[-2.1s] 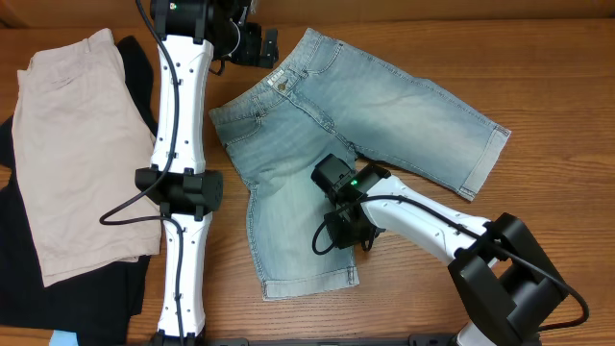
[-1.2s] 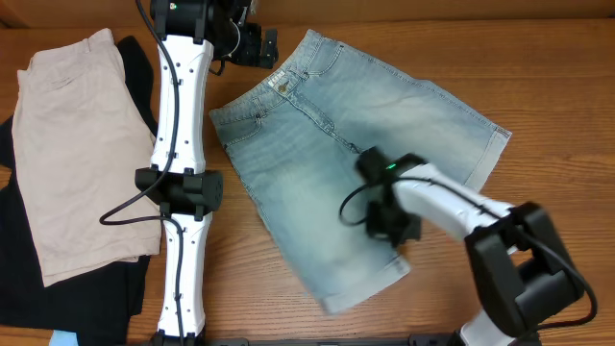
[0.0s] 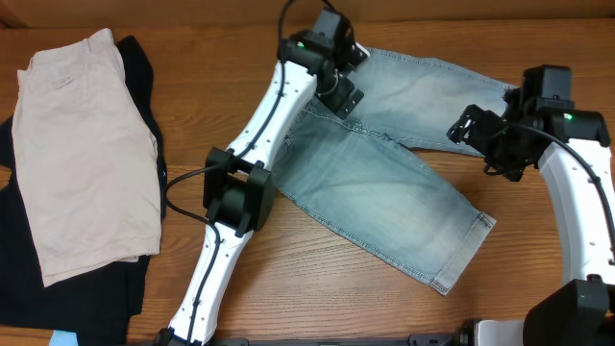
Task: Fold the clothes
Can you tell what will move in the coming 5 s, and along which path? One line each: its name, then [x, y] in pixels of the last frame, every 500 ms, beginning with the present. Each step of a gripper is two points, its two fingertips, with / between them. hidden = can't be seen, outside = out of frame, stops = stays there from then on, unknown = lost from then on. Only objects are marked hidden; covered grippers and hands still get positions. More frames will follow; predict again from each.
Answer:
light blue denim shorts: [384, 151] [378, 154] [366, 157] [339, 154] [335, 153] [331, 153] stops
robot's left gripper: [322, 79]/[351, 106] [312, 98]/[342, 122] [276, 124]/[314, 136] [250, 144]/[290, 142] [249, 145]/[288, 136] [239, 149]/[279, 140] [219, 93]/[265, 84] [228, 81]/[289, 80] [205, 200]/[252, 177] [225, 240]/[260, 214] [212, 248]/[241, 216]
robot's right gripper: [447, 134]/[487, 160] [444, 132]/[483, 158] [444, 132]/[483, 158] [437, 155]/[474, 182] [436, 160]/[472, 187] [436, 157]/[473, 183] [457, 142]/[499, 169] [471, 187]/[517, 214] [471, 165]/[517, 193] [454, 163]/[496, 188] [452, 161]/[495, 186]

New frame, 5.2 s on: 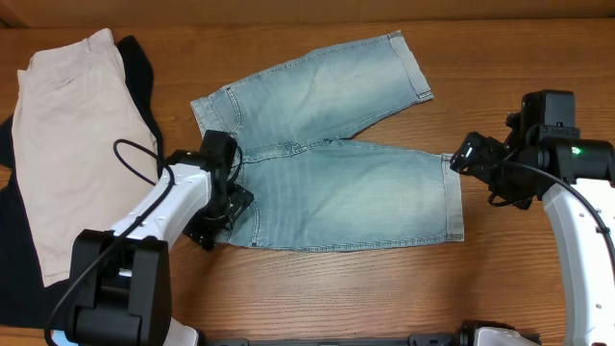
light blue denim shorts: [327, 153] [327, 153] [327, 153] [327, 153] [327, 153] [327, 154] [329, 162] [331, 171] [316, 150] [304, 131] [297, 115]
robot's left gripper: [212, 243]/[240, 212] [223, 236]/[230, 228] [227, 230]/[227, 230] [227, 229]/[227, 229] [226, 230]/[227, 230] [225, 230]/[225, 230] [216, 211]/[217, 211] [216, 224]/[216, 224] [202, 187]/[202, 186] [194, 138]/[194, 138] [183, 114]/[183, 114]
robot's right gripper: [452, 161]/[495, 185] [453, 162]/[494, 189] [448, 176]/[484, 203] [440, 216]/[462, 235] [444, 233]/[450, 240] [446, 236]/[447, 237] [456, 237]/[457, 238] [479, 225]/[480, 226] [460, 146]/[461, 147] [416, 105]/[417, 106] [416, 81]/[417, 82]

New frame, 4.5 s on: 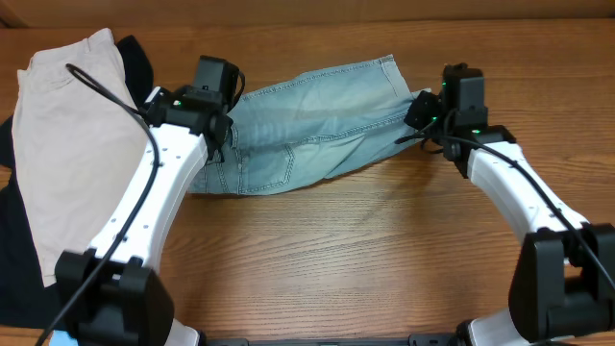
light blue denim shorts: [304, 131] [297, 115] [289, 103] [289, 103] [289, 103] [289, 104] [294, 110] [306, 145] [309, 161] stops
robot's left gripper: [194, 138]/[194, 138] [183, 114]/[183, 114] [156, 95]/[175, 53] [171, 114]/[206, 85] [177, 121]/[214, 96] [185, 142]/[219, 121] [197, 166]/[233, 147] [198, 206]/[239, 191] [186, 178]/[231, 161] [174, 142]/[222, 136] [184, 123]/[228, 128]
robot's right gripper: [416, 105]/[417, 106] [416, 81]/[417, 82] [394, 53]/[429, 67] [381, 86]/[417, 91] [367, 93]/[401, 88] [365, 104]/[398, 98] [365, 120]/[403, 115] [381, 174]/[422, 179] [387, 165]/[432, 175] [380, 141]/[423, 151] [384, 140]/[429, 150]

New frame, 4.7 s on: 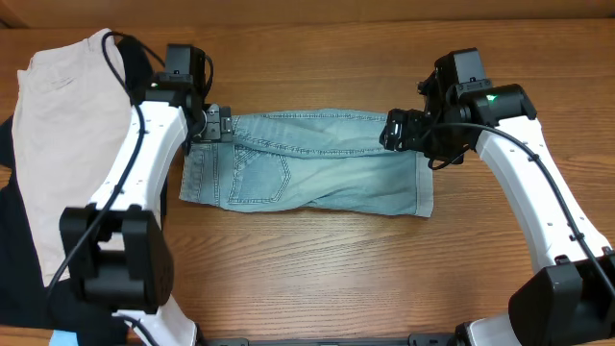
light blue denim shorts: [307, 161] [307, 161] [307, 161] [307, 161] [307, 161] [307, 161] [307, 161] [307, 161] [307, 161] [306, 156] [304, 144]
robot's left gripper: [175, 133]/[221, 132] [184, 133]/[227, 137] [196, 128]/[220, 116] [216, 135]/[216, 134] [215, 124]/[215, 124] [215, 124]/[215, 124] [215, 124]/[215, 124] [215, 124]/[215, 123] [215, 124]/[215, 123] [212, 111]/[212, 111] [205, 99]/[206, 99]
robot's right gripper: [382, 141]/[426, 150] [385, 140]/[429, 150] [386, 144]/[430, 154] [395, 144]/[423, 150] [404, 138]/[425, 150] [403, 144]/[416, 153] [415, 141]/[415, 141] [404, 134]/[423, 152] [400, 142]/[413, 154] [408, 153]/[408, 153] [411, 135]/[411, 135]

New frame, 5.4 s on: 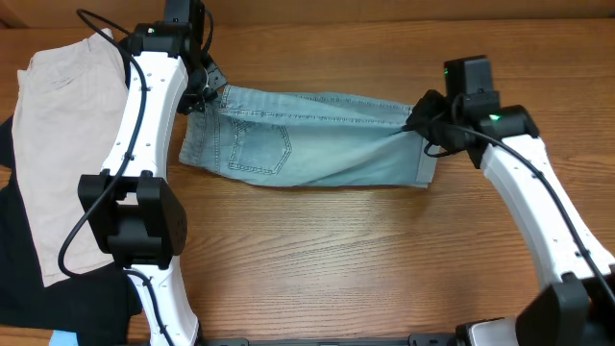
light blue denim shorts: [307, 137] [306, 132] [297, 120] [296, 120] [296, 120] [296, 120] [314, 128] [329, 134] stops
robot's left gripper: [203, 100]/[203, 100] [202, 92]/[202, 92] [198, 72]/[207, 66] [183, 91]/[222, 72] [180, 111]/[224, 96] [180, 110]/[224, 96] [179, 118]/[224, 105] [182, 120]/[228, 111] [197, 104]/[240, 105] [214, 105]/[251, 113] [245, 123]/[246, 123]
robot's right gripper: [421, 120]/[421, 120] [421, 111]/[421, 111] [404, 98]/[416, 106] [397, 112]/[432, 136] [395, 148]/[422, 163] [396, 168]/[411, 176] [417, 185]/[420, 187] [442, 170]/[451, 176] [421, 133]/[450, 145] [406, 133]/[435, 142] [412, 133]/[441, 142]

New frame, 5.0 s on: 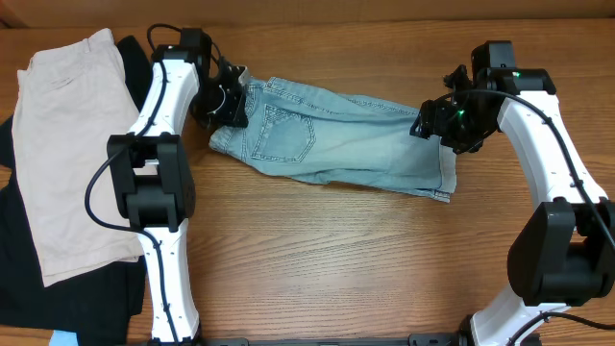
light blue denim shorts: [332, 136] [327, 133] [326, 129] [325, 125] [349, 132] [363, 140] [369, 143] [366, 140] [362, 135] [360, 128] [358, 122]
robot's left gripper: [245, 123]/[246, 123] [237, 105]/[238, 105] [241, 92]/[242, 92] [277, 86]/[278, 86] [341, 93]/[342, 94] [378, 98]/[385, 100] [386, 104]/[406, 111] [319, 71]/[365, 78] [238, 50]/[286, 46] [234, 52]/[282, 48] [233, 53]/[281, 48]
robot's right gripper: [412, 133]/[441, 142] [423, 132]/[428, 133] [411, 168]/[411, 168] [409, 168]/[409, 168] [406, 168]/[406, 168] [406, 169]/[406, 169] [484, 102]/[484, 102] [458, 111]/[489, 137] [400, 132]/[431, 155] [401, 144]/[404, 146] [431, 126]/[432, 127]

